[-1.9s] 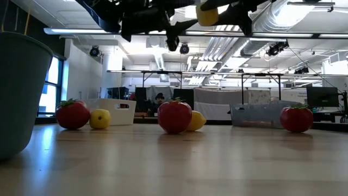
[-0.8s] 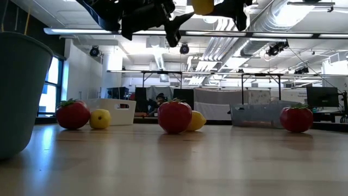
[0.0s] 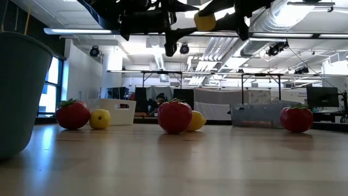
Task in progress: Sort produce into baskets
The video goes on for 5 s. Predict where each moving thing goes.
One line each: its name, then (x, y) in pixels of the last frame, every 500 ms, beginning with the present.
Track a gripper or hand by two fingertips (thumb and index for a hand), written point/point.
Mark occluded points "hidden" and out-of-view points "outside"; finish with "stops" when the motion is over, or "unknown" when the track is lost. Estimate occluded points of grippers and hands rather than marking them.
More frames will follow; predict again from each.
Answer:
yellow lemon: (205, 21) (202, 33) (200, 36) (200, 35) (199, 33) (174, 27) (114, 16) (54, 5) hidden hidden hidden
robot's left gripper: (200, 27)/(200, 10) (198, 41)/(200, 22) (196, 44)/(199, 22) (196, 45)/(199, 24) (197, 44)/(200, 22) (197, 38)/(199, 24) (175, 24)/(175, 10) (98, 14)/outside outside outside outside
robot's right gripper: (200, 19)/(204, 30) (196, 37)/(201, 46) (196, 37)/(200, 46) (195, 36)/(199, 43) (194, 33)/(197, 41) (193, 31)/(198, 42) (205, 28)/(209, 39) (209, 45)/(212, 54) (208, 53)/(211, 61) stops

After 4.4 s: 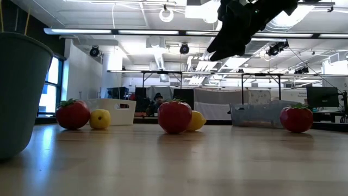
yellow lemon: (194, 121) (194, 121) (194, 121) (194, 121) (194, 121) (194, 121) (194, 121) (194, 121) (192, 121) (182, 97) (167, 59)
robot's left gripper: outside outside outside outside outside (88, 17)/(88, 17) (123, 51)/(123, 51) (132, 55)/(132, 55) (132, 55)/(132, 55) (134, 59)/(134, 59) (141, 36)/(141, 36)
robot's right gripper: (208, 53)/(211, 61) (208, 53)/(211, 61) (208, 53)/(211, 61) (208, 53)/(211, 61) (205, 71)/(208, 80) (199, 79)/(203, 87) (201, 85)/(205, 92) (191, 103)/(196, 107) (195, 129)/(197, 127) (186, 119)/(189, 123) (166, 62)/(169, 69)

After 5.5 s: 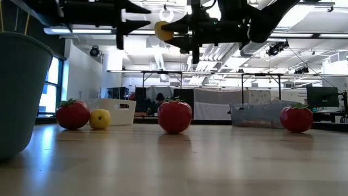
yellow lemon: (164, 30) (164, 30) (165, 26) (163, 26) (159, 22) (144, 10) hidden hidden hidden hidden hidden
robot's left gripper: (150, 22)/(151, 14) (160, 37)/(163, 22) (165, 32)/(167, 16) (167, 27)/(167, 16) (163, 19)/(163, 12) (148, 9)/outside (93, 3)/outside outside outside outside outside
robot's right gripper: (162, 31)/(163, 40) (162, 29)/(163, 37) (162, 25)/(163, 34) (162, 28)/(163, 37) (161, 26)/(163, 39) (163, 50)/(167, 63) (168, 64)/(170, 70) (168, 69)/(169, 71) stops

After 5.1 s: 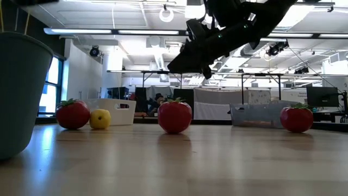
human hand: outside outside outside outside outside outside outside outside outside (304, 21)/(291, 37) (296, 72)/(282, 88)
robot's left gripper: outside outside (141, 33)/(141, 33) (131, 48)/(131, 48) stops
robot's right gripper: (168, 69)/(170, 72) (168, 69)/(172, 75) (180, 87)/(185, 92) (173, 85)/(185, 90) (179, 103)/(190, 107) (179, 114)/(190, 117) (180, 115)/(188, 117) (189, 107)/(191, 109) (187, 100)/(190, 101) (187, 107)/(184, 104) (185, 120)/(182, 116)

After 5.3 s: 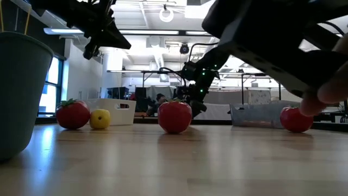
yellow lemon: hidden (181, 90) (168, 47) (162, 15) (161, 2) (160, 0) (160, 0) hidden hidden hidden hidden
robot's left gripper: (131, 47)/(131, 47) (131, 46)/(131, 46) (142, 11)/(142, 11) (143, 6)/outside (152, 4)/outside outside outside outside outside outside outside
robot's right gripper: (184, 123)/(183, 119) (184, 95)/(184, 95) (169, 50)/(170, 55) (161, 19)/(163, 28) outside/(157, 9) outside/(155, 1) outside/(155, 3) outside/(155, 9) (156, 12)/(158, 23) (159, 22)/(159, 23) (160, 26)/(160, 26)

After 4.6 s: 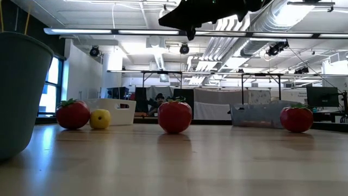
yellow lemon: (100, 119) (100, 119) (100, 119) (100, 119) (100, 119) (100, 119) (100, 119) (103, 119) (108, 117) (93, 85) (54, 12)
red tomato: (73, 114) (73, 114) (73, 114) (73, 114) (73, 114) (73, 114) (73, 114) (69, 114) (65, 114) stops
robot's left gripper: outside outside outside outside outside (58, 36)/(58, 36) (88, 25)/(88, 25) (86, 9)/(86, 9) (88, 11)/(88, 11) (89, 7)/(89, 7) (89, 11)/(89, 11)
robot's right gripper: (159, 23)/(159, 23) (160, 27)/(160, 27) (161, 28)/(161, 28) (163, 33)/(163, 33) (161, 44)/(162, 46) (144, 68)/(152, 75) (105, 85)/(124, 93) (90, 105)/(113, 109) (102, 117)/(118, 121) (105, 84)/(115, 88) (63, 6)/(78, 25)

